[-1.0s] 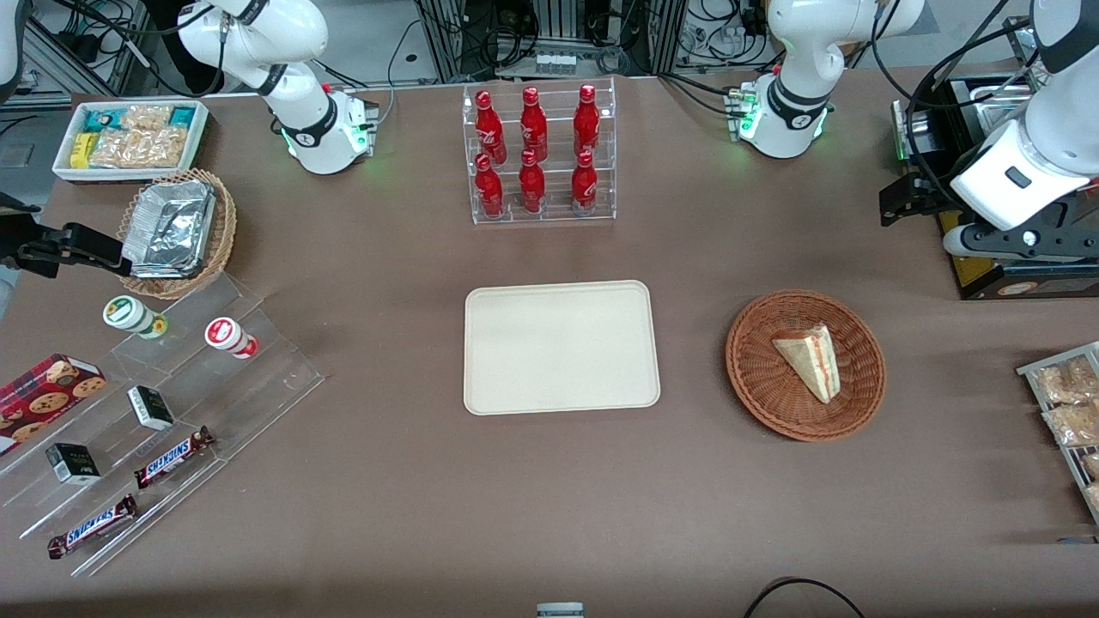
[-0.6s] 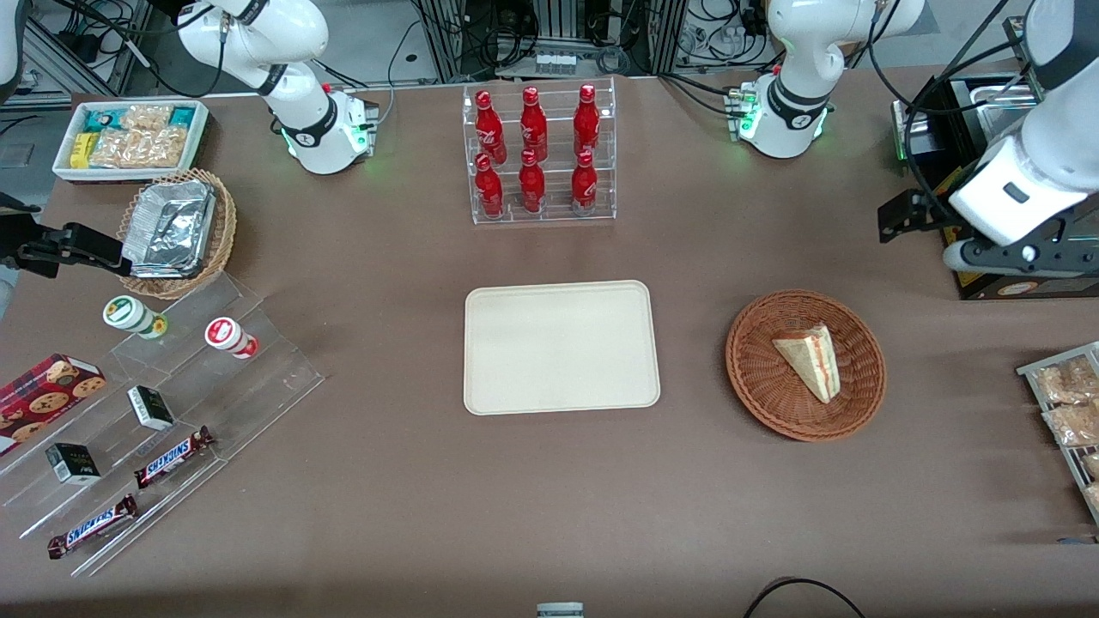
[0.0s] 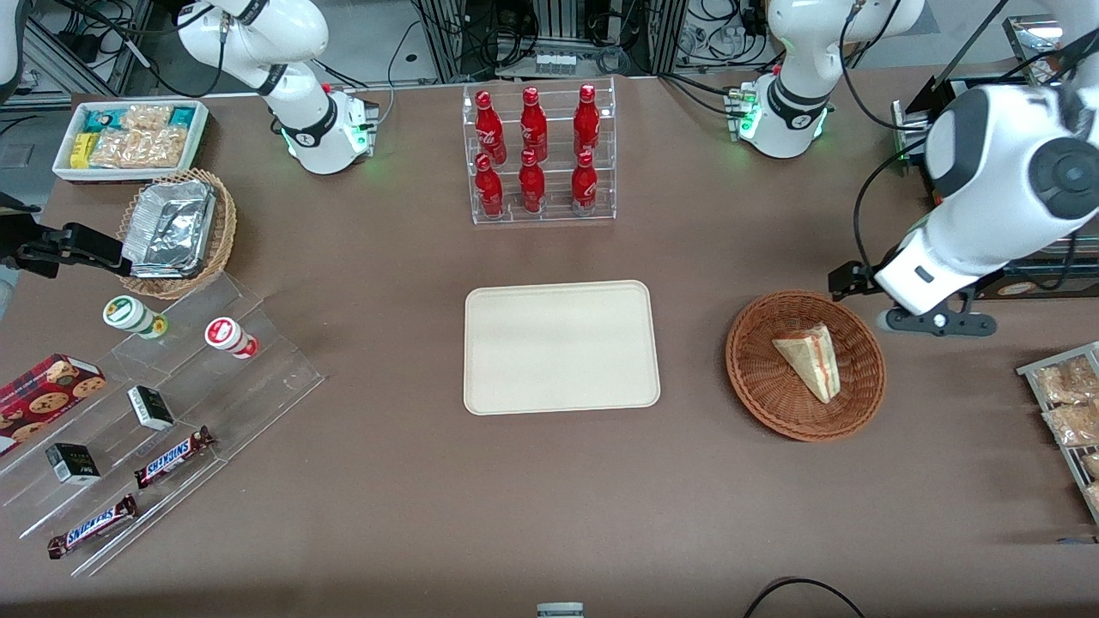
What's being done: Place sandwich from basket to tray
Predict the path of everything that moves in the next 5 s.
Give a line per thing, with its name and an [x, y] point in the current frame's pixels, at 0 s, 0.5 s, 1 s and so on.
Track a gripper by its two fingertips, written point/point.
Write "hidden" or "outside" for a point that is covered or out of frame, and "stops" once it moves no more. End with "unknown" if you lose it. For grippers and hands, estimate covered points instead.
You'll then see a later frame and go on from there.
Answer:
triangular sandwich: [812, 360] [812, 360] [812, 360] [812, 360] [812, 360] [815, 361] [785, 361] [733, 360] [707, 362] [644, 361] [578, 355]
gripper: [836, 297]/[896, 301] [813, 322]/[866, 324] [810, 344]/[852, 325] [802, 352]/[837, 324] [795, 358]/[829, 331] [794, 358]/[821, 336] [806, 348]/[817, 342] [734, 338]/[744, 335] [710, 342]/[719, 339] [637, 342]/[646, 340] [559, 329]/[568, 327]

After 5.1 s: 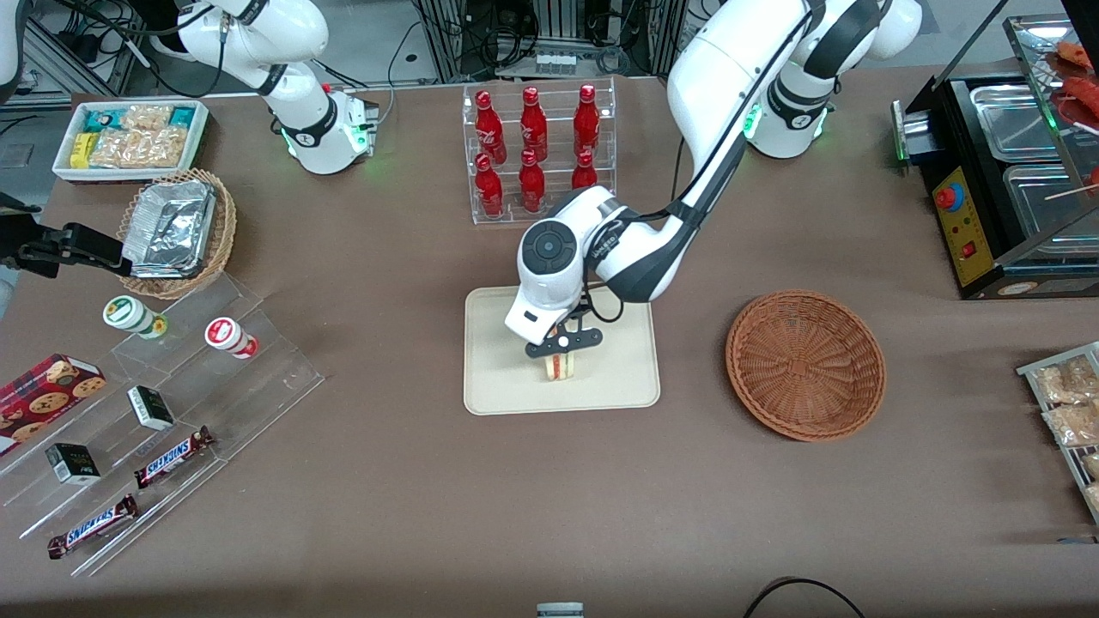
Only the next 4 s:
gripper: [552, 326]/[561, 324] [562, 337]/[570, 334] [549, 344]/[581, 333] [536, 341]/[583, 326] [599, 340]/[649, 317] [701, 352]/[757, 333] [803, 344]/[863, 328] [888, 270]/[956, 266] unknown

